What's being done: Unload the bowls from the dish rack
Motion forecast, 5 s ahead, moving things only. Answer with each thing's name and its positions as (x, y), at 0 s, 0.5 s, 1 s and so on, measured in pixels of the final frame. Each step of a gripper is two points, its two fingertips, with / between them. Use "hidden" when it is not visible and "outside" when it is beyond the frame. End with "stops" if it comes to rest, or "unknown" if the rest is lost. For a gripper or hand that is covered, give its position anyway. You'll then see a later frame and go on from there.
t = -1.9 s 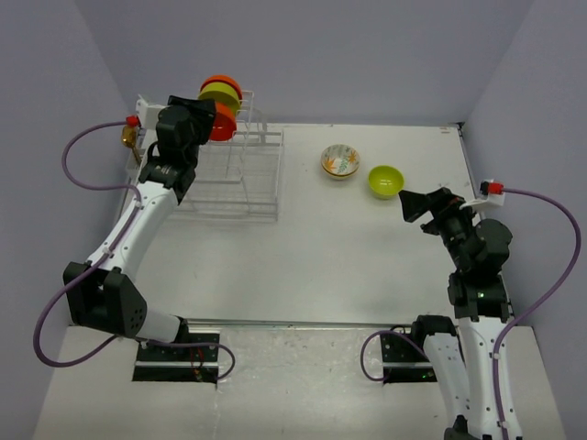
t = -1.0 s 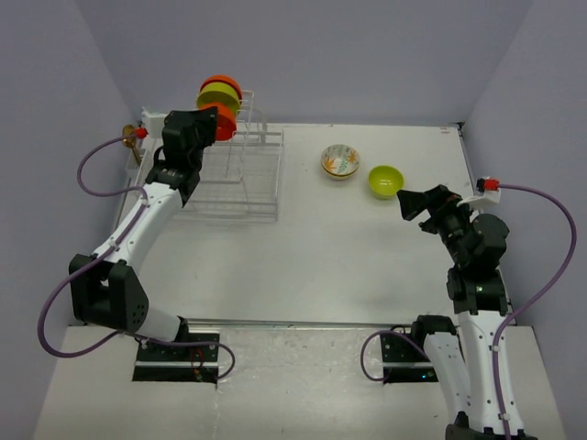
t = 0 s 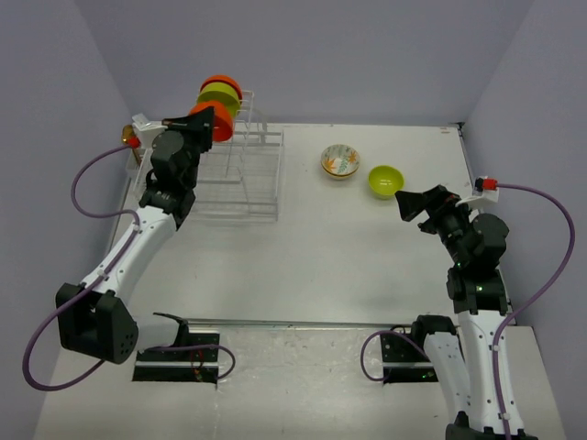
orange bowl: (211, 121) (279, 125) hidden (328, 210) stops
robot's left gripper: (211, 109)/(211, 108) (256, 104)/(256, 104) (359, 187)/(359, 187) (341, 222)/(341, 222) (328, 208)/(348, 225) (208, 126)/(243, 113) (193, 128)/(203, 102) (195, 117)/(200, 91) (227, 105)/(232, 76) (231, 104)/(237, 77) (229, 92)/(230, 86)
robot's right gripper: (399, 192)/(423, 200) (399, 192)/(424, 200) (437, 194)/(464, 212) (446, 196)/(472, 217) (445, 197)/(472, 217) (437, 198)/(464, 216) (437, 198)/(464, 215) (435, 196)/(462, 213) stops

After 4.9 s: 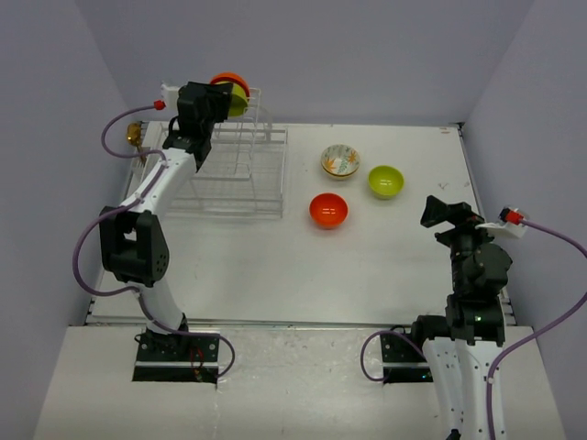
lime green bowl: (227, 99) (224, 100) (223, 101) (231, 98) (273, 115) (326, 202) (345, 243) hidden (342, 222) (380, 175) (389, 166)
robot's left gripper: (229, 95)/(230, 86) (230, 90)/(230, 90) (226, 89)/(226, 89) (230, 89)/(230, 89) (287, 106)/(287, 106) (332, 252)/(332, 252) (335, 276)/(335, 276) (333, 276)/(332, 276) (327, 233)/(329, 271) (229, 201)/(266, 223) (216, 213)/(253, 231)
robot's right gripper: (431, 196)/(458, 212) (428, 195)/(455, 211) (426, 196)/(453, 210) (424, 195)/(451, 209) (402, 196)/(428, 204) (372, 180)/(400, 180) (350, 231)/(376, 226) (352, 249)/(358, 247) (354, 236)/(355, 236) (399, 176)/(400, 177) (408, 174)/(408, 175)

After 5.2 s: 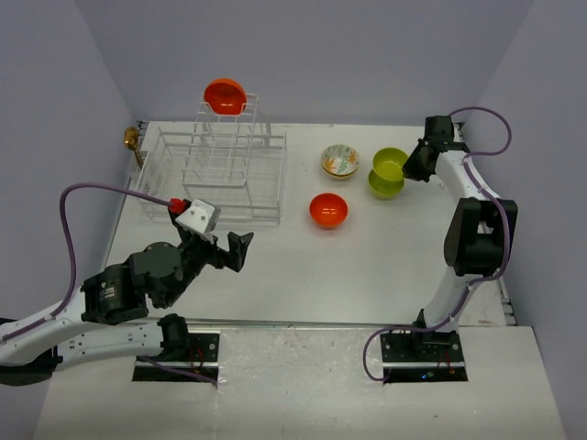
lime green bowl: (391, 165) (389, 169) (386, 175) stops
orange bowl: (225, 96) (225, 96) (225, 96) (225, 96) (225, 96) (225, 96) (225, 96) (225, 96) (225, 96) (226, 89) (233, 68)
robot's left gripper: (216, 214)/(252, 232) (216, 215)/(252, 233) (218, 216)/(254, 236) (209, 203)/(249, 210) (195, 112)/(215, 90) (224, 96)/(230, 66) (231, 97)/(237, 67) (228, 87)/(230, 76) (228, 80)/(228, 80) (228, 78)/(228, 78) (230, 69)/(230, 69)
robot's right gripper: (407, 175)/(407, 175) (405, 177)/(405, 177) (399, 179)/(404, 182) (399, 155)/(425, 172) (379, 188)/(396, 202) (368, 205)/(383, 215) stops

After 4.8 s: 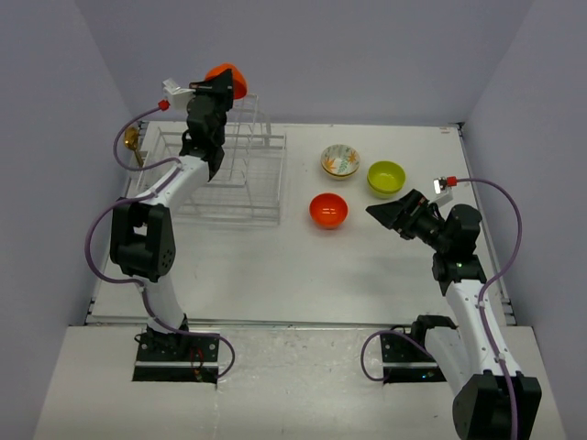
orange bowl: (226, 82) (240, 53) (336, 171) (320, 258) hidden hidden (341, 224) (333, 205) (329, 199) (328, 205) (328, 206)
robot's left gripper: (228, 71)/(228, 71) (244, 49)/(244, 49) (357, 178)/(357, 178) (314, 295)/(314, 295) (329, 297)/(329, 297) (333, 291)/(333, 295) (273, 234)/(299, 263) (233, 236)/(266, 256) (232, 236)/(265, 255) (232, 239)/(266, 256) (207, 223)/(242, 223)
robot's right gripper: (368, 208)/(382, 215) (368, 208)/(382, 216) (392, 198)/(411, 206) (364, 214)/(389, 219) (339, 266)/(357, 262) (348, 269)/(348, 269) (357, 213)/(358, 213) (351, 204)/(352, 204) (346, 202)/(346, 202) (337, 202)/(350, 204) (355, 186)/(374, 189)

